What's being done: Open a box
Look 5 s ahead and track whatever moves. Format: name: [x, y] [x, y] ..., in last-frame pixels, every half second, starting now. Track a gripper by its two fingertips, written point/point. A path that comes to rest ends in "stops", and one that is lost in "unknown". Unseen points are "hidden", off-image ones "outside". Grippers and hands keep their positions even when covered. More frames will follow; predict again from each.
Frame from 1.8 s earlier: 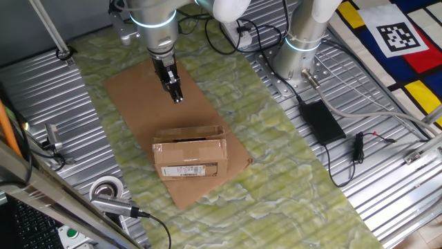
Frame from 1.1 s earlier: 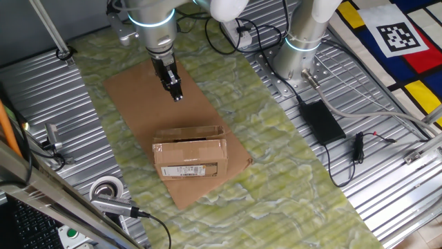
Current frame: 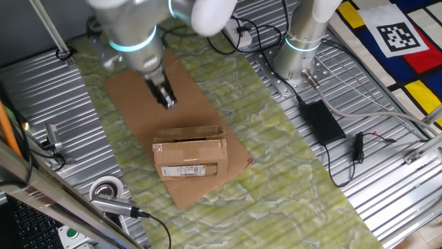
gripper: [169, 106]/[169, 106] [169, 123]/[169, 123] [169, 123]/[169, 123] [168, 122]/[168, 122] [168, 122]/[168, 122] [174, 127]/[174, 127] [186, 138]/[186, 138] [187, 140]/[187, 140] [188, 143]/[188, 143] [189, 142]/[189, 142] [189, 138]/[189, 138]

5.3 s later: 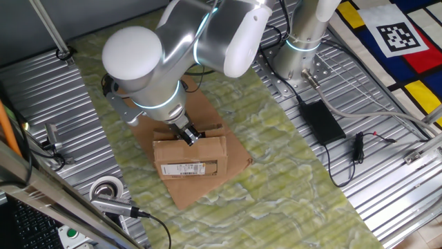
gripper: [188, 137]/[188, 137] [188, 132]/[188, 132] [188, 129]/[188, 129] [188, 123]/[188, 123] [189, 120]/[189, 120] [189, 118]/[189, 118] [188, 116]/[188, 116] stops

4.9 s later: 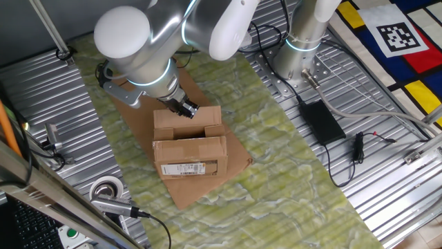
gripper: [186, 114]/[186, 114] [185, 115]/[185, 115] [185, 117]/[185, 117] [185, 120]/[185, 120] [186, 122]/[186, 122] [186, 122]/[186, 122] [186, 122]/[186, 122] [189, 126]/[185, 123] [189, 127]/[184, 123] [190, 132]/[183, 123] [190, 133]/[183, 124]

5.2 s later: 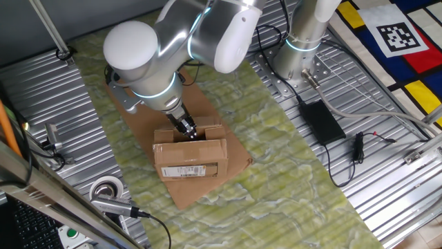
brown cardboard box: [190, 149] [193, 154] [199, 150] [197, 149] [194, 145] [193, 144] [192, 142] [190, 139] stops
gripper: [190, 133]/[183, 125] [189, 132]/[185, 128] [187, 130]/[186, 130] [184, 130]/[183, 130] [182, 126]/[181, 126] [181, 124]/[180, 124] [180, 124]/[180, 124] [184, 126]/[176, 119] [185, 126]/[176, 118] [184, 127]/[180, 123] [185, 128]/[181, 124]

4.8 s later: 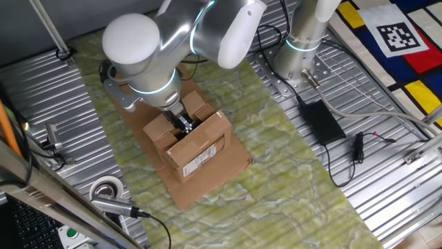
gripper: [185, 128]/[181, 124] [186, 129]/[182, 124] [187, 130]/[183, 126] [187, 130]/[183, 126] [188, 131]/[184, 127] [188, 132]/[185, 127] [189, 133]/[186, 128] [191, 134]/[187, 129] [192, 137]/[189, 132] [195, 139]/[191, 134] [197, 141]/[194, 136]

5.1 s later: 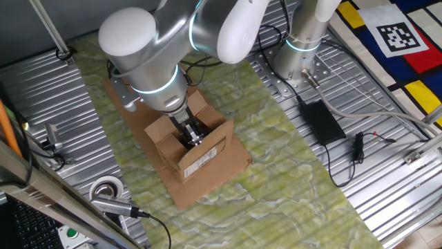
gripper: [197, 141]/[194, 136] [198, 143]/[195, 138] [200, 145]/[193, 135] [200, 145]/[193, 135] [200, 144]/[193, 135] [200, 144]/[193, 135] [203, 147]/[196, 138] [206, 149]/[198, 140] [207, 150]/[200, 140] [208, 153]/[201, 143] [209, 155]/[202, 145]

